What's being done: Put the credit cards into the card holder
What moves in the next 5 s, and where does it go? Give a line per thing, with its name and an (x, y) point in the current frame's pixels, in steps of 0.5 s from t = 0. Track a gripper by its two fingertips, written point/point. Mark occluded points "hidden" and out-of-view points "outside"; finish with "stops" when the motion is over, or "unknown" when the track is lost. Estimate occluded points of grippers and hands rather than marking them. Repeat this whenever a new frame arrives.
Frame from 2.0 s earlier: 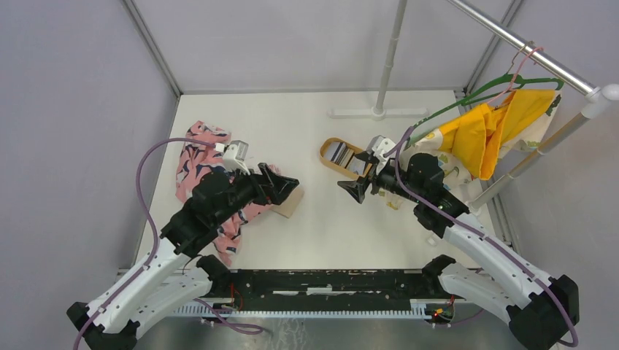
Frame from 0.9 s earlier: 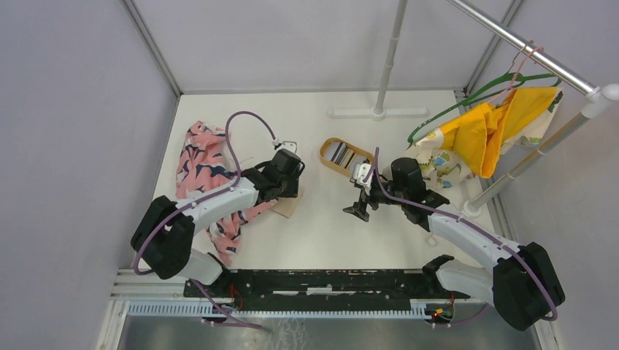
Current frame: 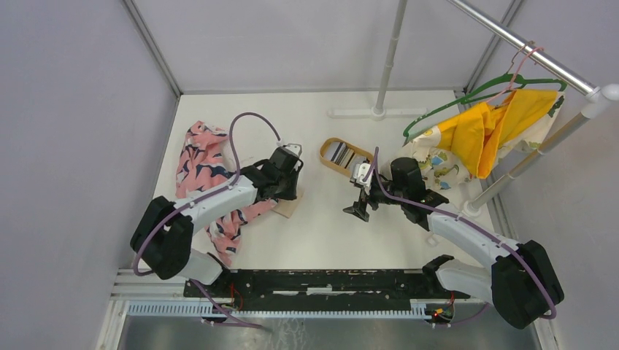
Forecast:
tan card holder: (287, 200) (287, 200) (287, 199) (287, 198) (293, 199) (315, 208) stops
robot's left gripper: (291, 193)/(294, 193) (276, 198)/(285, 199) (275, 194)/(285, 196) (282, 195)/(282, 195) (289, 197)/(289, 197) (312, 204)/(312, 204) (302, 192)/(309, 194) (304, 196)/(312, 200) (314, 199)/(319, 202) (311, 200)/(317, 204) (314, 203)/(314, 203)
robot's right gripper: (343, 209)/(349, 182) (343, 209)/(350, 182) (343, 209)/(349, 182) (343, 209)/(349, 183) (342, 215)/(346, 188) (340, 220)/(343, 194) stops

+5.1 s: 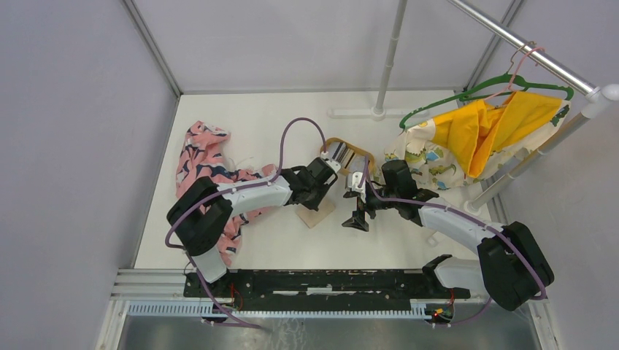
robot's left gripper: (314, 203)/(314, 203) (309, 206)/(309, 206) (307, 209)/(307, 209) (303, 212)/(308, 214) (304, 214)/(308, 216) (306, 214)/(306, 214) (310, 214)/(310, 214) (307, 210)/(308, 211) stops
robot's right gripper: (342, 224)/(343, 197) (342, 223)/(343, 197) (340, 226)/(340, 199) (340, 226)/(340, 199) (340, 226)/(340, 199) (340, 226)/(340, 199) (338, 234)/(335, 207) (336, 237)/(333, 210) stops

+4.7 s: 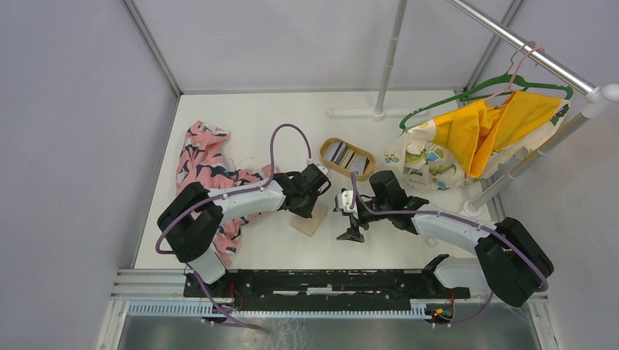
robot's left gripper: (304, 213)/(306, 214) (302, 212)/(305, 212) (308, 213)/(310, 213) (307, 213)/(308, 213) (298, 208)/(299, 208) (283, 204)/(299, 204) (282, 206)/(301, 204) (283, 206)/(301, 205) (290, 209)/(304, 209) (296, 212)/(296, 212) (304, 208)/(304, 208)
robot's right gripper: (337, 238)/(333, 212) (334, 240)/(330, 215) (316, 224)/(318, 211) (318, 216)/(319, 212) (320, 218)/(321, 210) (330, 226)/(327, 208) (338, 233)/(332, 213) stops

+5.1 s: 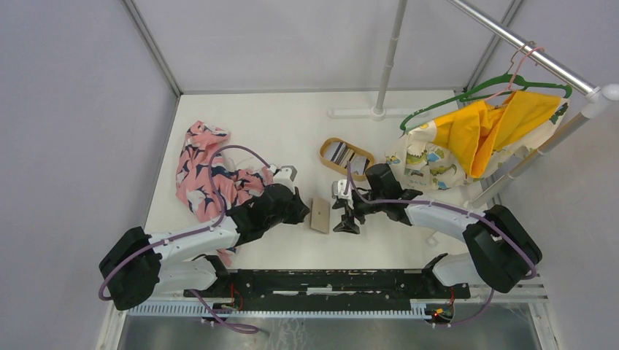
tan card holder: (320, 216) (322, 213) (324, 211) (325, 209) (328, 208) (334, 208) (339, 207) (338, 209) (337, 210) stops
robot's right gripper: (333, 229)/(332, 208) (329, 225)/(334, 205) (331, 217)/(340, 199) (338, 209)/(346, 194) (344, 201)/(345, 200) (351, 212)/(354, 205) (347, 213)/(351, 187) (337, 228)/(331, 200) (335, 226)/(333, 201) (335, 214)/(336, 197) (341, 209)/(344, 191)

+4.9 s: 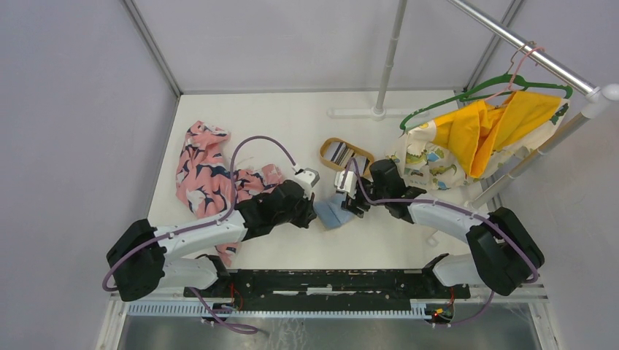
tan card holder: (335, 211) (326, 212) (329, 210) (320, 212) (316, 213) stops
robot's left gripper: (315, 214)/(315, 214) (325, 199)/(325, 199) (318, 203)/(318, 203) (289, 208)/(289, 208) (281, 221)/(285, 221) (291, 200)/(301, 200) (304, 210)/(318, 210) (309, 211)/(328, 212) (313, 209)/(334, 211) stops
robot's right gripper: (341, 208)/(345, 190) (340, 209)/(343, 191) (340, 215)/(342, 199) (341, 215)/(344, 204) (340, 215)/(342, 208) stops

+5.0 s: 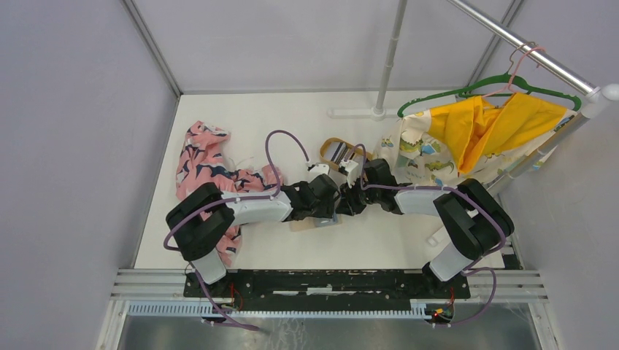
robot's left gripper: (314, 208)/(330, 210) (311, 211)/(319, 212) (308, 213)/(310, 213) (311, 216)/(311, 216) (313, 217)/(313, 217) (313, 217)/(313, 217) (313, 217)/(313, 217) (315, 218)/(315, 218) (315, 218)/(315, 218) (317, 218)/(317, 218) (309, 222)/(315, 221)
robot's right gripper: (336, 211)/(338, 208) (336, 210)/(339, 207) (336, 204)/(341, 198) (332, 214)/(338, 206) (333, 213)/(338, 207) (333, 213)/(337, 208) (332, 215)/(337, 210) (331, 216)/(335, 212) (330, 216)/(334, 213) (325, 216)/(328, 213) (317, 222)/(320, 218)

